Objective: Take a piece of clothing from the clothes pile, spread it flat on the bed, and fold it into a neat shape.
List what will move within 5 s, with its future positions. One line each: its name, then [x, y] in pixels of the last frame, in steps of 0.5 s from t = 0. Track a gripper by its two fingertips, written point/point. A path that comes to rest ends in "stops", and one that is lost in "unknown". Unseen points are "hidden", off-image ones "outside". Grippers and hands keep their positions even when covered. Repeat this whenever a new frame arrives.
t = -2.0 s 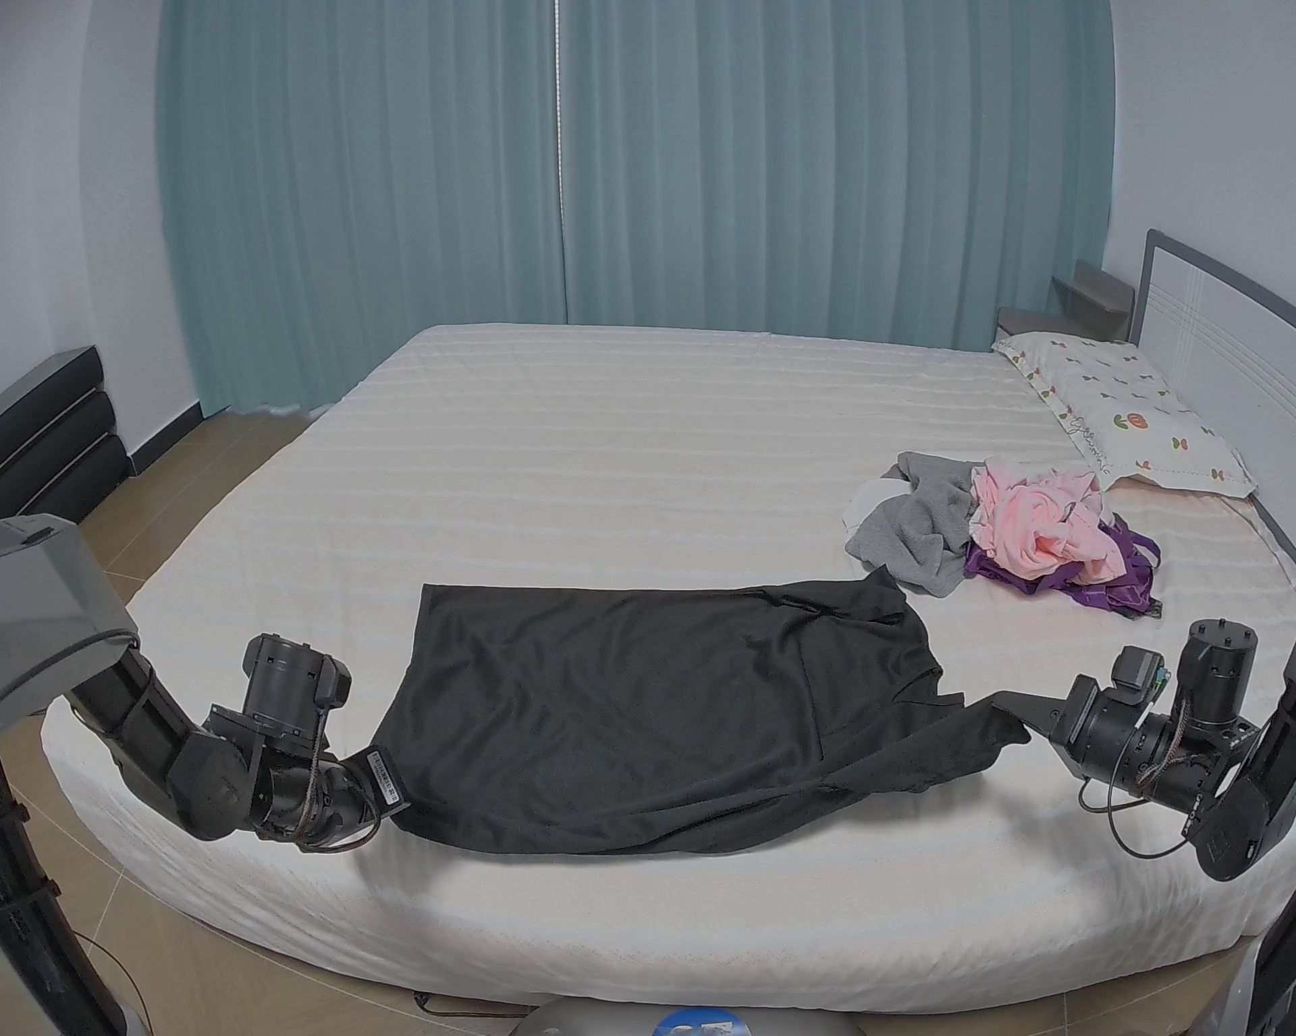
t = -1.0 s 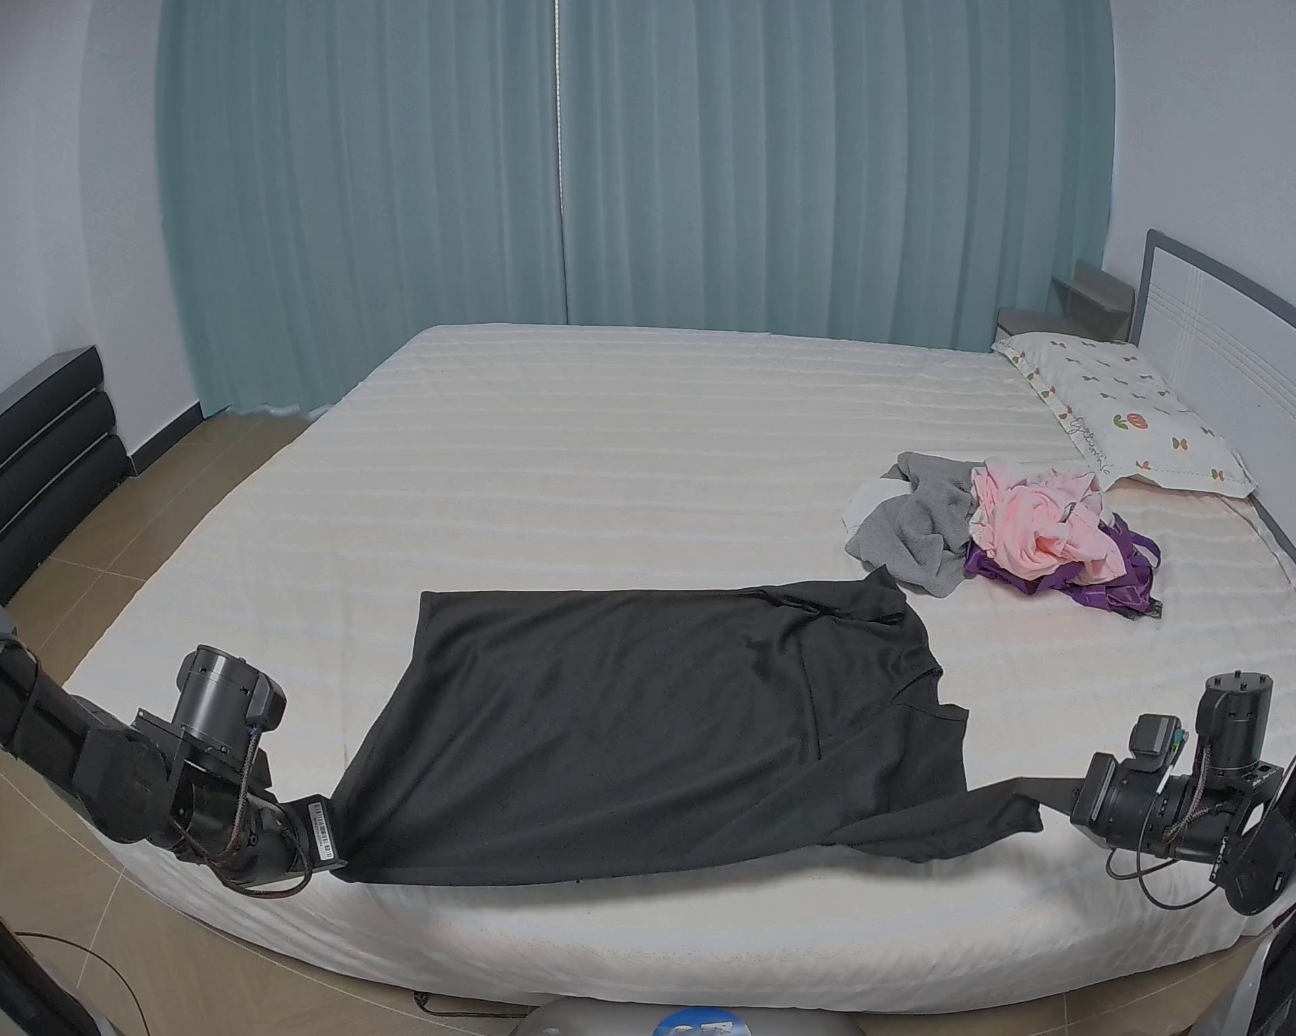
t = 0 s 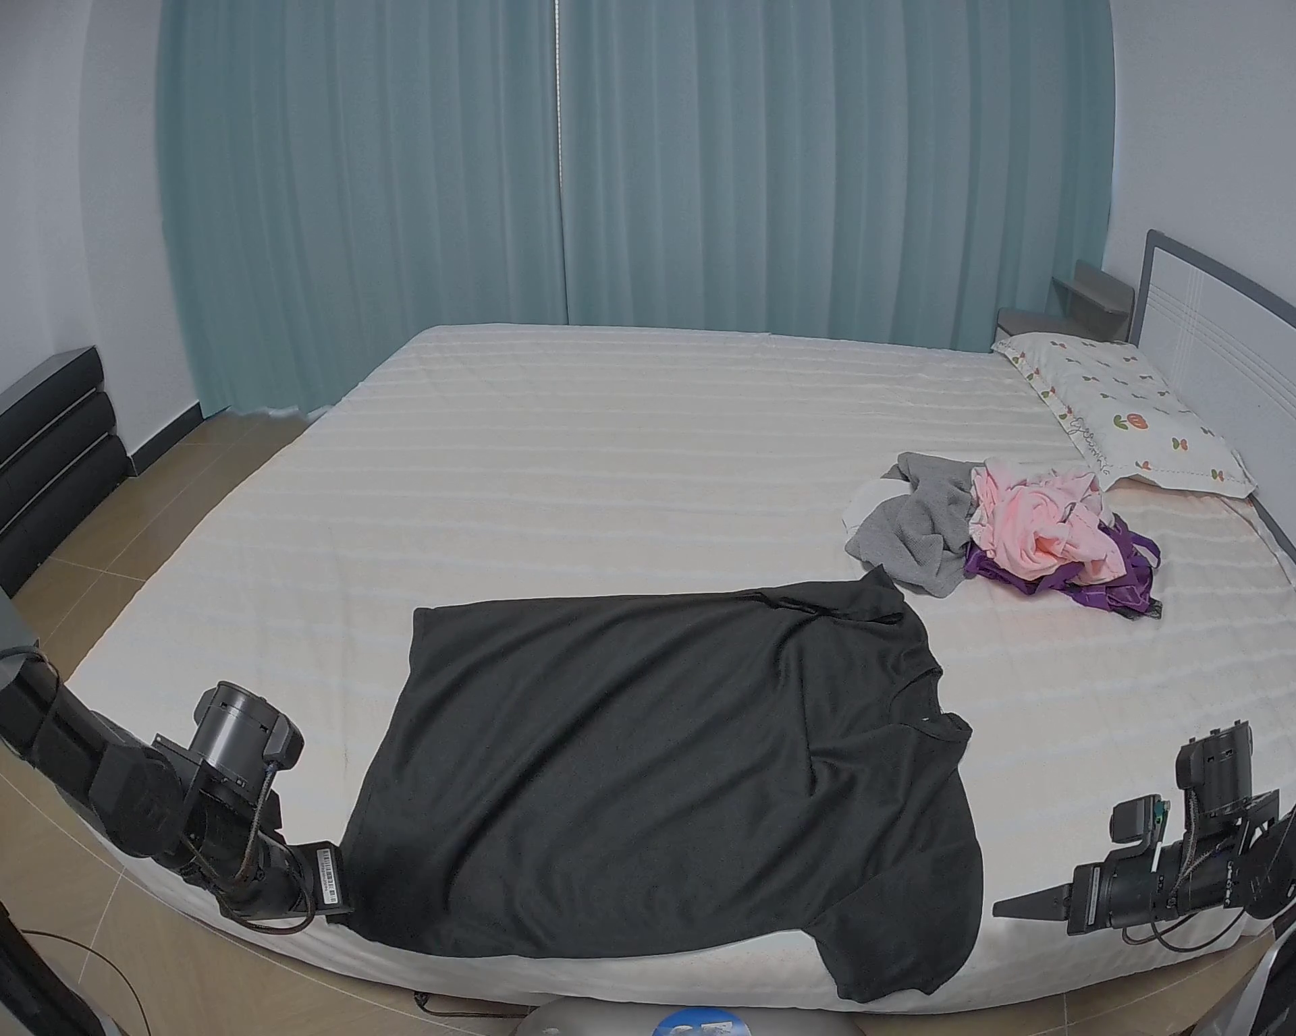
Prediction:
black T-shirt: [680, 783] [680, 783] [680, 783] [681, 784] [686, 785] [690, 787] [689, 787] [698, 787] [729, 792] [735, 814] [735, 822]
robot's left gripper: [316, 906]/[347, 903] [307, 895]/[400, 874] [325, 875]/[410, 839] [326, 878]/[411, 842] [325, 883]/[411, 848] [326, 886]/[413, 851] [328, 877]/[413, 838] [333, 867]/[415, 820] [333, 865]/[414, 818] [337, 849]/[417, 800] [370, 767]/[445, 710]
robot's right gripper: [998, 909]/[1027, 906] [968, 882]/[1023, 881] [939, 842]/[995, 853] [971, 875]/[975, 875] [993, 922]/[997, 922] [1002, 937]/[1012, 937] [981, 872]/[1039, 884] [994, 842]/[1049, 859] stops

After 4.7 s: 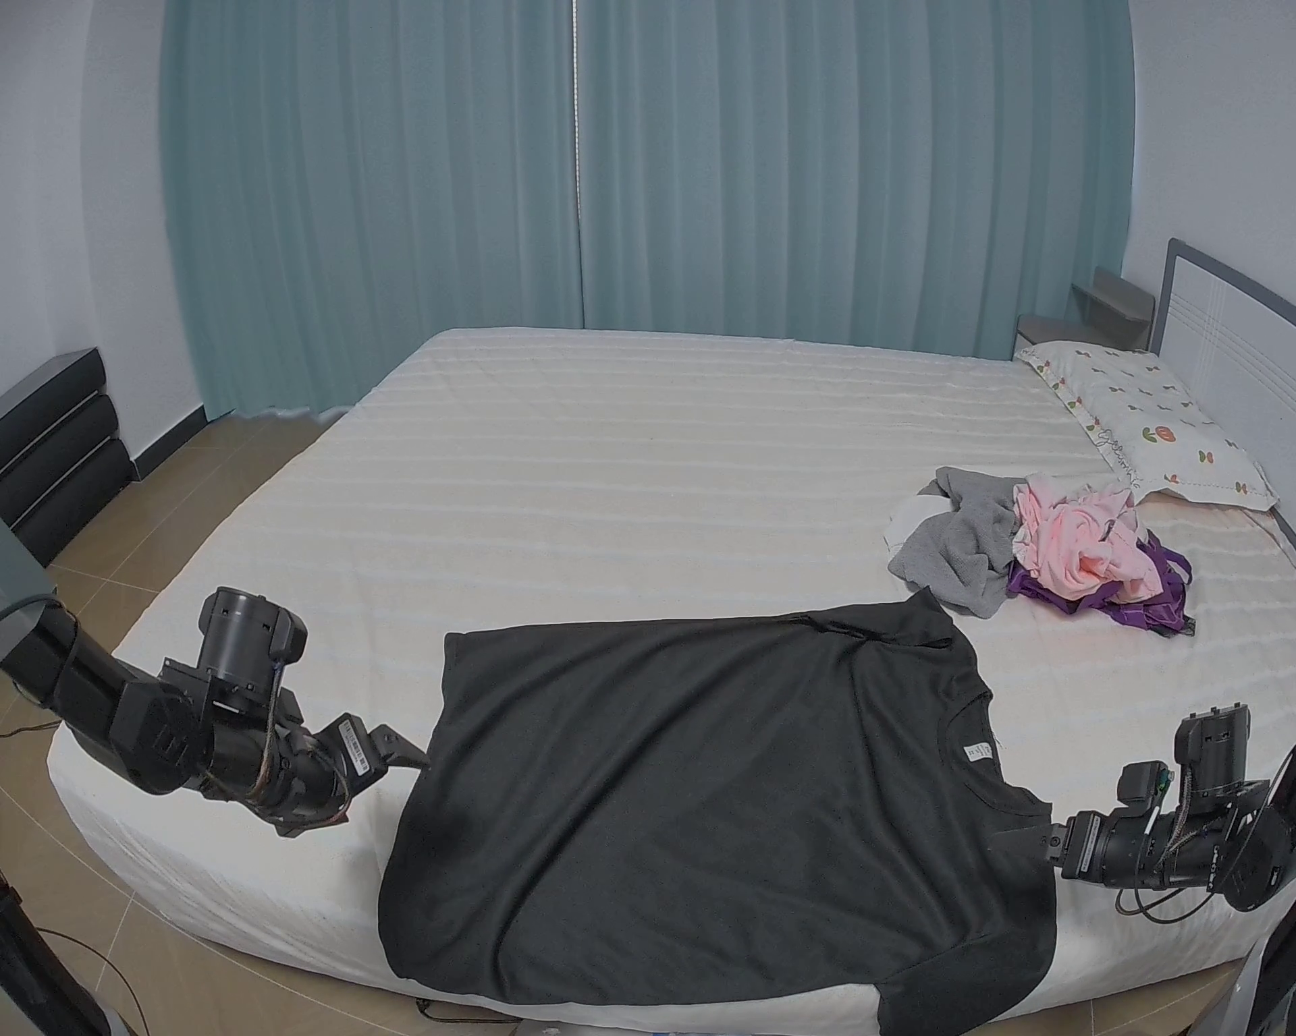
black T-shirt: [735, 822] [735, 822] [735, 822] [735, 821] [731, 815] [723, 805] [721, 794] [719, 781] stops
robot's left gripper: [346, 816]/[424, 764] [398, 724]/[469, 666] [430, 661]/[492, 609] [436, 661]/[476, 627] [445, 613]/[448, 611] [435, 580]/[438, 578] [434, 579]/[437, 576] [431, 576]/[435, 574] [440, 597]/[446, 592] [407, 625]/[464, 576] [381, 688]/[442, 629]
robot's right gripper: [994, 842]/[1049, 859] [993, 833]/[1046, 855] [991, 831]/[1043, 854] [984, 802]/[1033, 833] [968, 654]/[1014, 701] [933, 601]/[982, 645] [946, 609]/[950, 612] [961, 551]/[964, 554] [940, 576]/[960, 589] [939, 575]/[988, 613] [967, 616]/[1013, 663]

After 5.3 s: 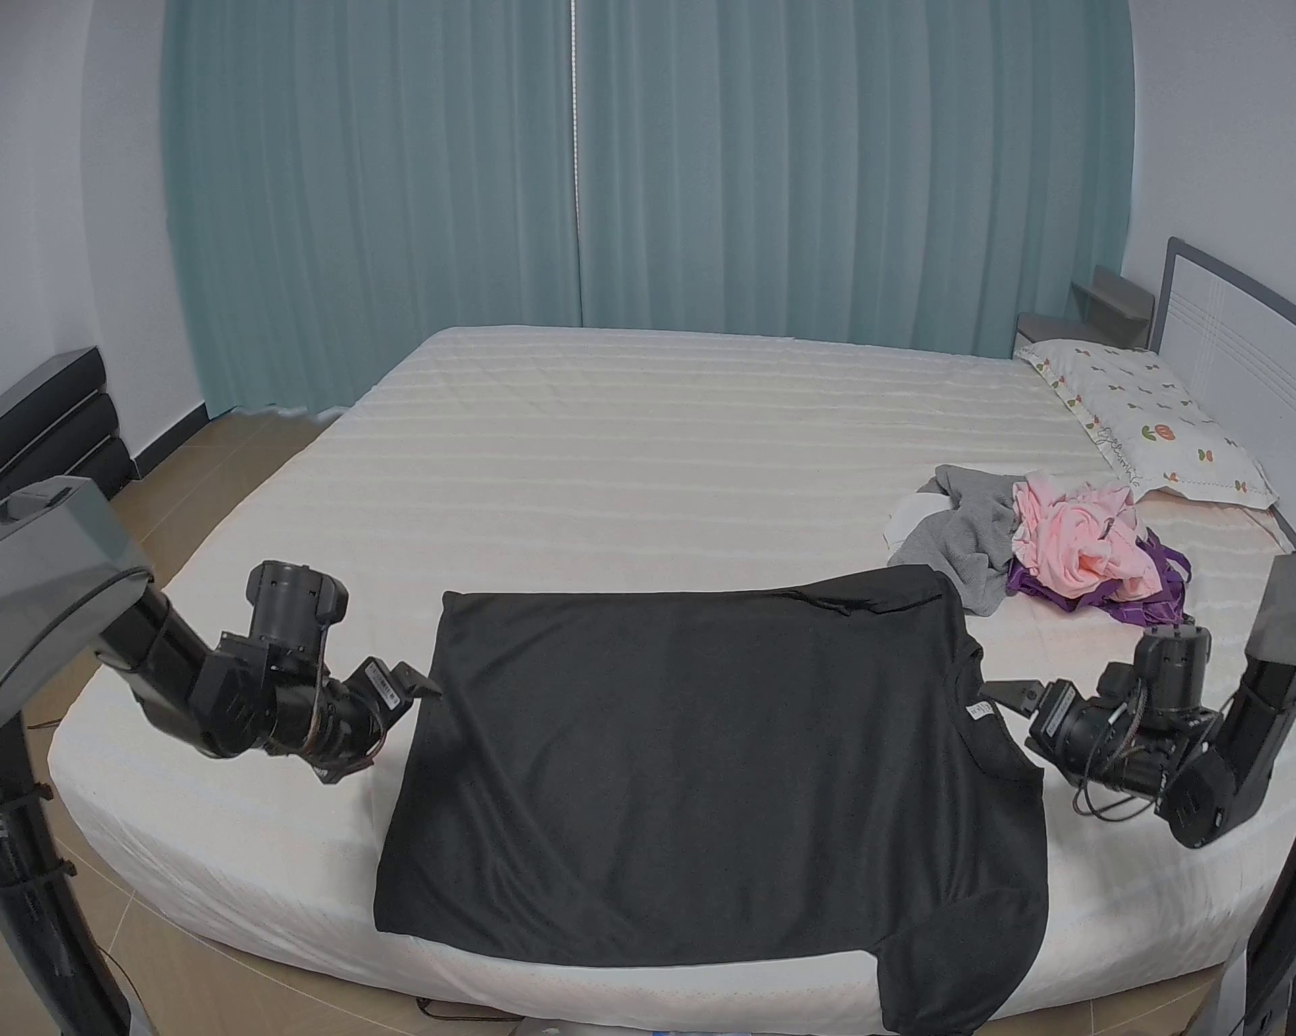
black T-shirt: [719, 783] [719, 777] [730, 760] [723, 752] [701, 755] [682, 757] stops
robot's left gripper: [369, 754]/[433, 690] [385, 812]/[450, 743] [390, 824]/[454, 757] [396, 826]/[460, 756] [398, 826]/[462, 756] [372, 877]/[437, 814] [348, 896]/[411, 847] [353, 887]/[418, 849] [342, 894]/[412, 870] stops
robot's right gripper: [984, 687]/[1028, 738] [991, 765]/[1029, 815] [991, 769]/[1030, 820] stops

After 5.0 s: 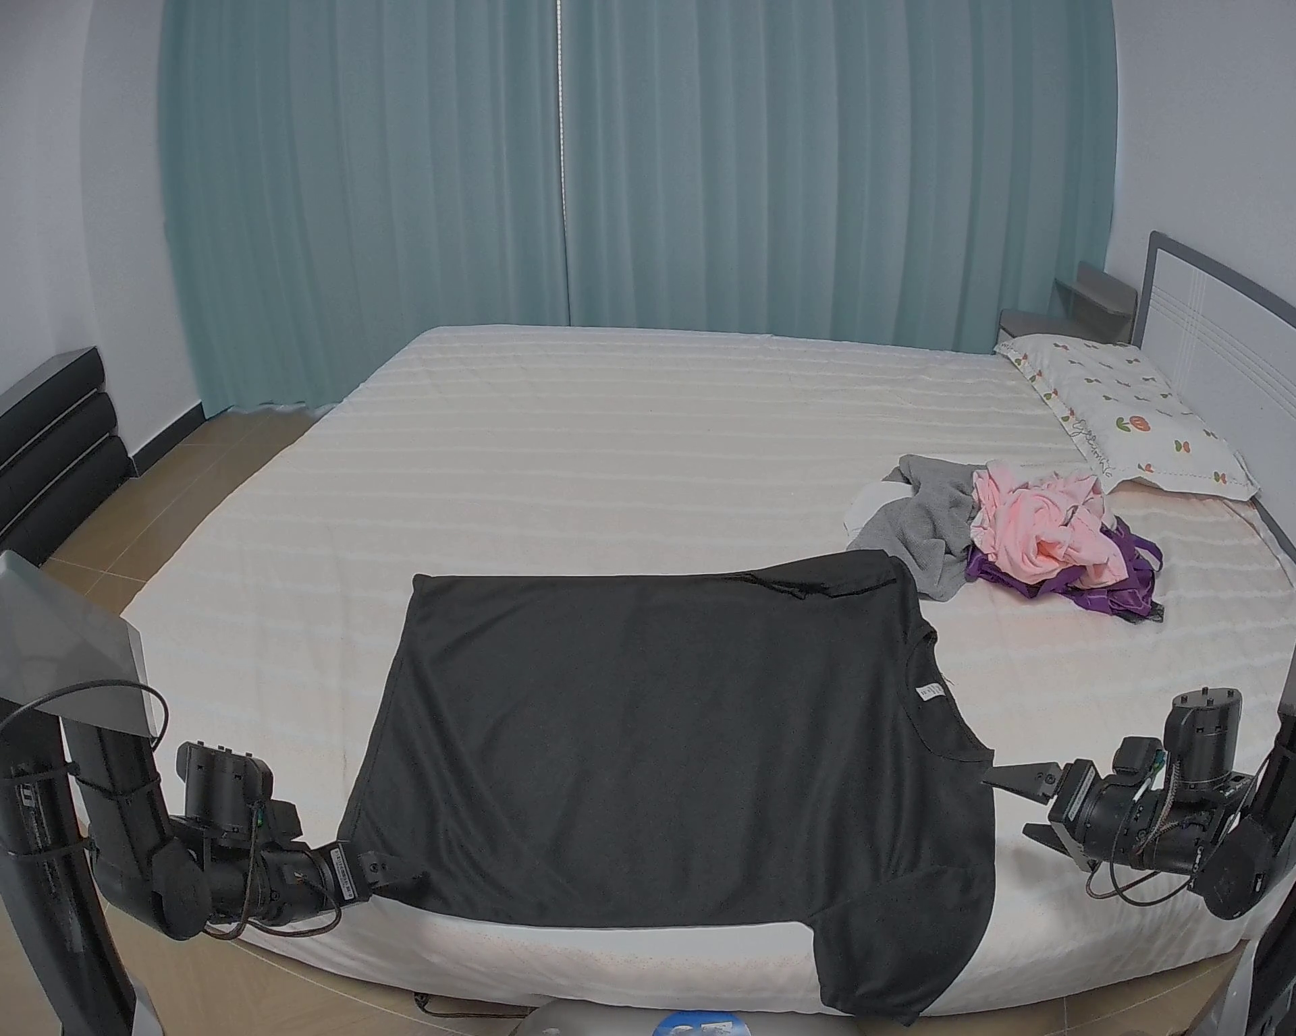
robot's left gripper: [347, 889]/[416, 867] [360, 888]/[364, 886] [356, 881]/[360, 880] [336, 881]/[398, 857] [338, 872]/[390, 848] [354, 867]/[358, 865] [359, 840]/[363, 838] stops
robot's right gripper: [988, 778]/[1027, 828] [988, 778]/[1027, 828] [988, 777]/[1027, 829] [987, 777]/[1026, 829] [987, 778]/[1026, 829] [988, 778]/[1026, 829] [975, 792]/[1017, 842] [958, 807]/[1003, 850] [982, 814]/[984, 816] [978, 765]/[980, 768] [961, 743]/[1002, 790]

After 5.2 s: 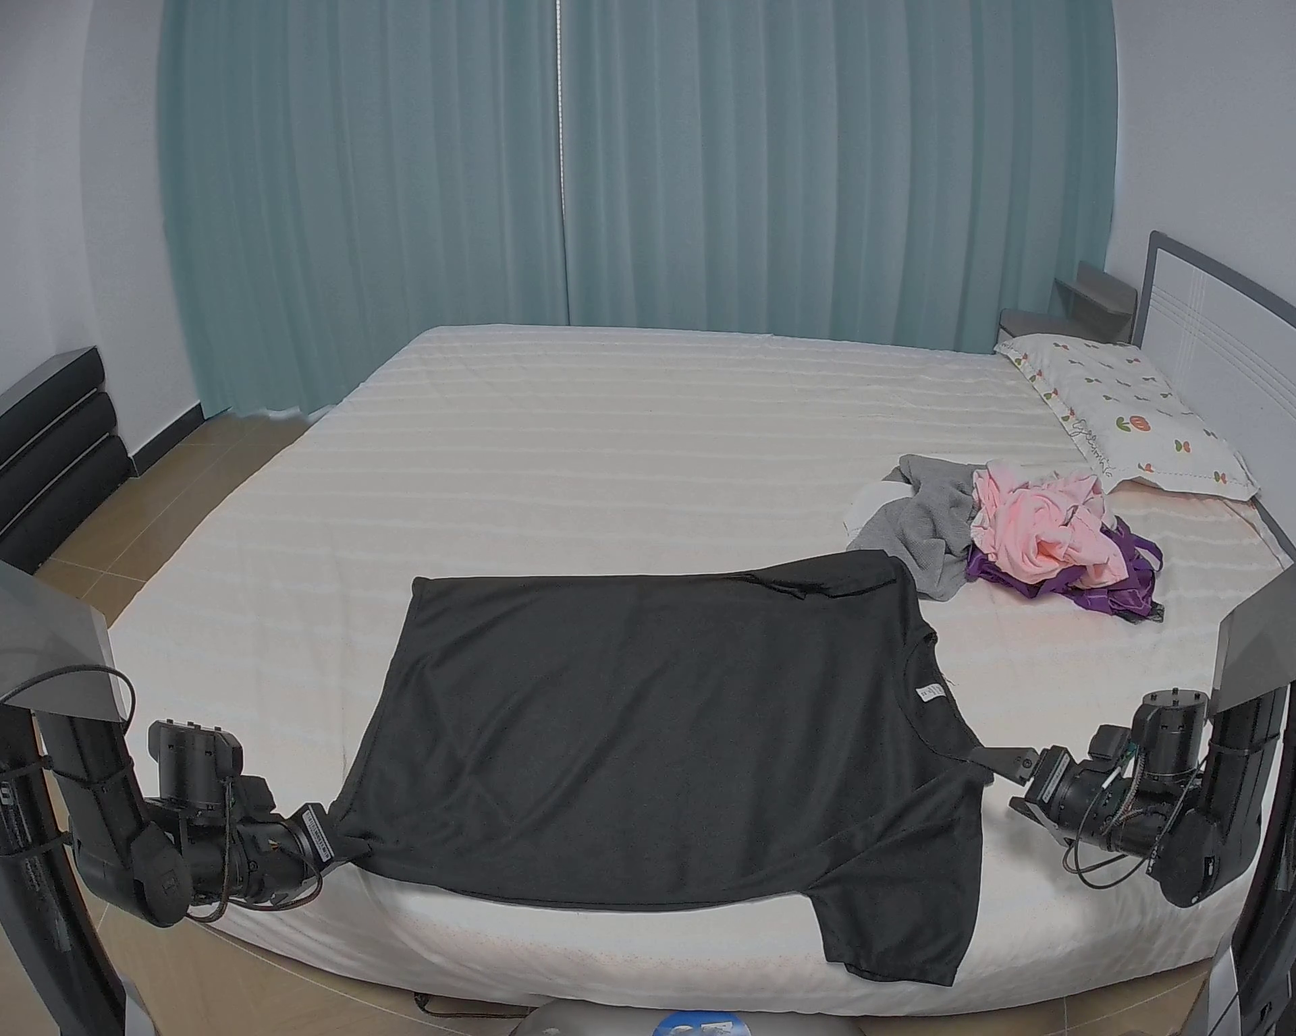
black T-shirt: [678, 745] [678, 745] [678, 745] [678, 745] [678, 745] [679, 744] [680, 743] [682, 753] [684, 768] [688, 786] [692, 801]
robot's left gripper: [362, 848]/[365, 845] [362, 848]/[365, 846] [362, 848]/[365, 846] [362, 848]/[365, 846] [362, 848]/[366, 846] [362, 848]/[365, 845] [347, 841]/[350, 838] [337, 853]/[341, 851] [336, 875]/[340, 874] [330, 907]/[335, 906] [333, 924]/[338, 923]
robot's right gripper: [974, 757]/[1013, 802] [968, 809]/[1011, 847] [946, 838]/[994, 869] [928, 841]/[975, 871] [949, 862]/[955, 865] [967, 857]/[969, 859] [1010, 863]/[1012, 865] [1029, 884]/[1032, 884] [1038, 914]/[1041, 914] [1047, 930]/[1050, 930] [1052, 947]/[1055, 947]

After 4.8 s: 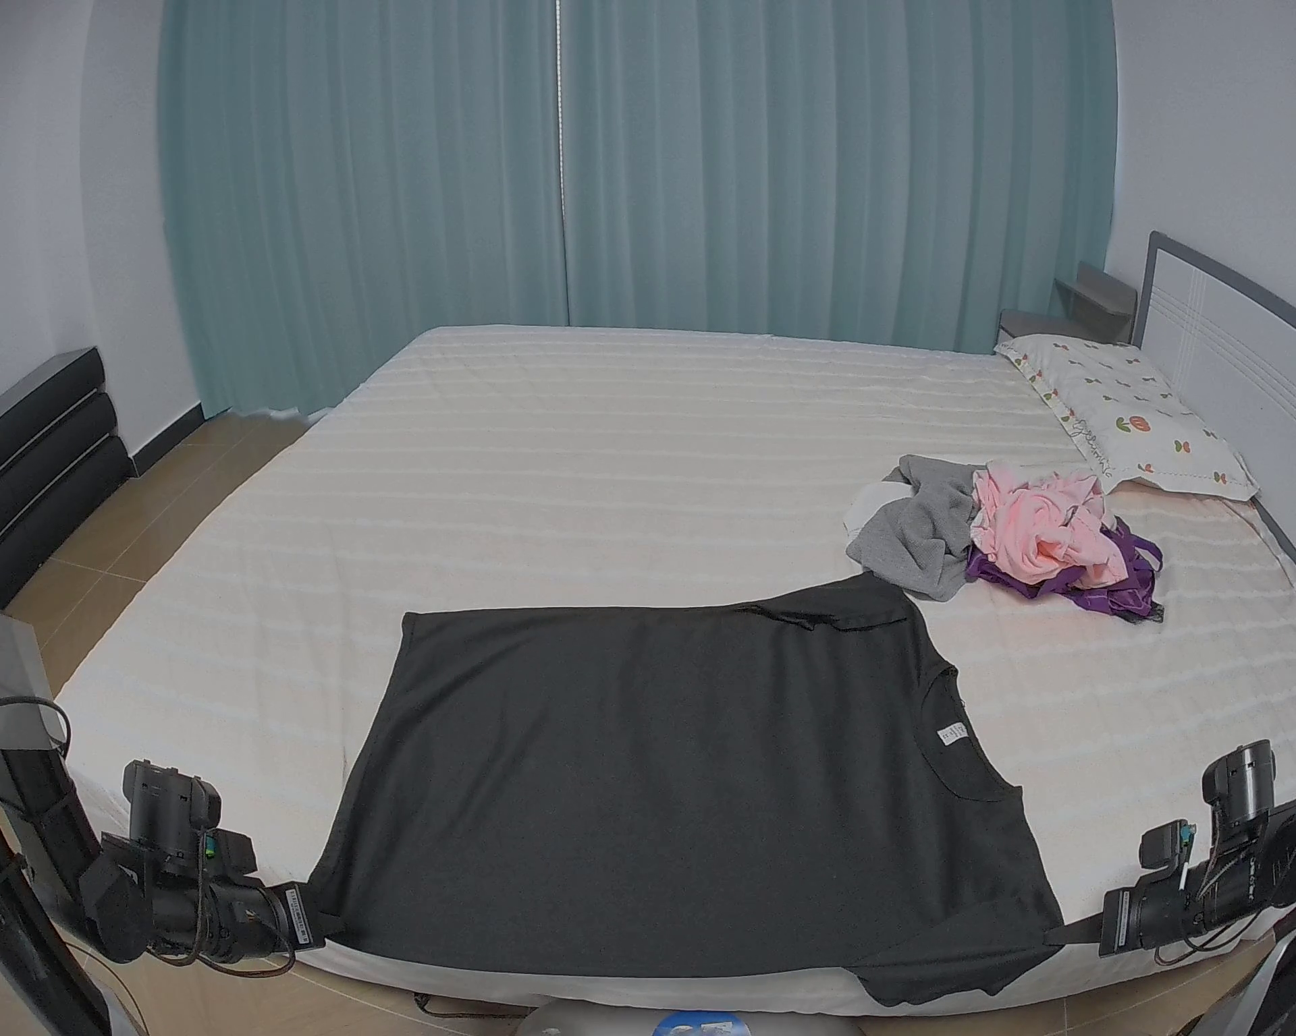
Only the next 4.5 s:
black T-shirt: [691, 797] [695, 807] [688, 781] [688, 755] stops
robot's left gripper: [334, 923]/[339, 922] [328, 930]/[333, 929] [331, 866]/[335, 865] [340, 798]/[345, 796] [341, 782]/[346, 780] [354, 769]/[358, 767] [368, 763]/[372, 760] [385, 765]/[389, 763] [384, 778]/[410, 762] [360, 791]/[426, 741]
robot's right gripper: [1049, 938]/[1052, 937] [1060, 943]/[1063, 942] [1067, 881]/[1069, 881] [1060, 829]/[1063, 829] [1054, 830]/[1057, 830] [1039, 784]/[1042, 785] [1017, 760]/[1020, 761] [993, 749]/[996, 751] [979, 760]/[990, 766] [956, 733]/[1005, 772]

